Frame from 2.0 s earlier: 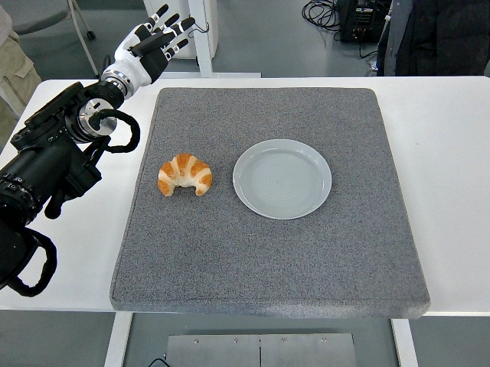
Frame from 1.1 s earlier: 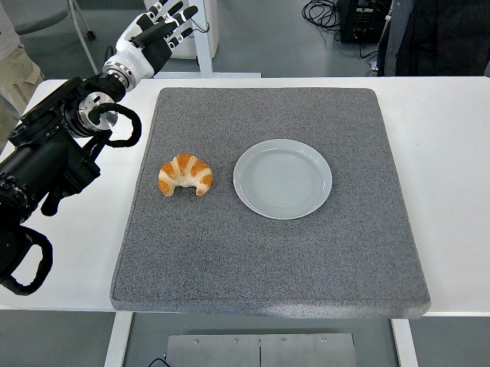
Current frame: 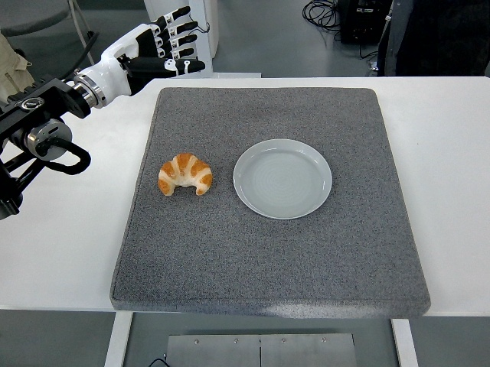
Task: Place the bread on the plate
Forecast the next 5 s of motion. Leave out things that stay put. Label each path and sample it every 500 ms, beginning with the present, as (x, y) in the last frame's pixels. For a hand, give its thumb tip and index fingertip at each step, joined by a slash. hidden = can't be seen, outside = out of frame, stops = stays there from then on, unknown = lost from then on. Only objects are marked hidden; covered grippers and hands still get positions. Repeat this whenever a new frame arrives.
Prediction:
croissant: (185, 173) (185, 173) (185, 173) (185, 173) (185, 173) (186, 173) (187, 169) (190, 150) (198, 108) (212, 64) (248, 45)
white and black robot hand: (204, 66)/(189, 9) (203, 123)/(204, 51) (189, 178)/(208, 106) (178, 200)/(201, 135) (181, 198)/(201, 134) (185, 193)/(202, 131) (189, 183)/(203, 149) (192, 163)/(207, 135) (199, 122)/(216, 92) (213, 80)/(234, 48) (246, 60)/(273, 31)

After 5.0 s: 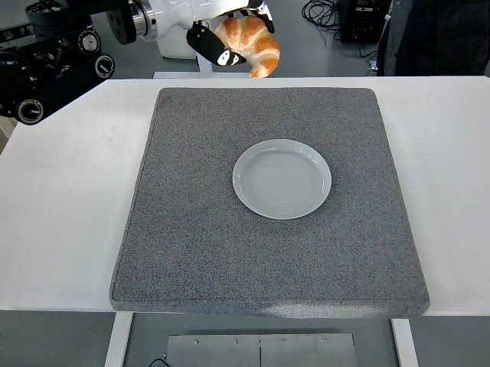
croissant: (248, 45) (320, 73) (329, 114) (315, 146) (295, 167) (287, 172) stops
white and black robot hand: (246, 60)/(273, 31) (313, 86)/(346, 63) (322, 125)/(353, 105) (309, 157)/(337, 138) (290, 177)/(314, 160) (282, 182)/(306, 165) (280, 184)/(304, 165) (282, 188)/(325, 141) (296, 169)/(347, 111) (284, 126)/(323, 52) (264, 88)/(275, 12)

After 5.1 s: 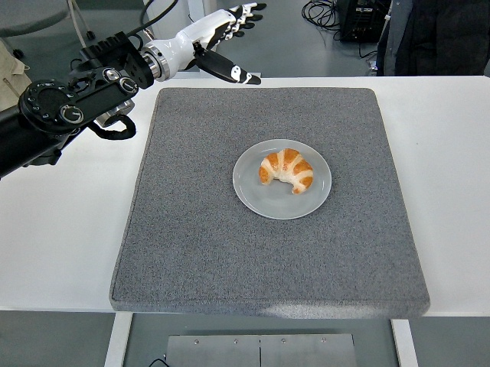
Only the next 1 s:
white and black robot hand: (260, 81)/(266, 5) (218, 52)/(191, 0) (206, 60)/(174, 23)

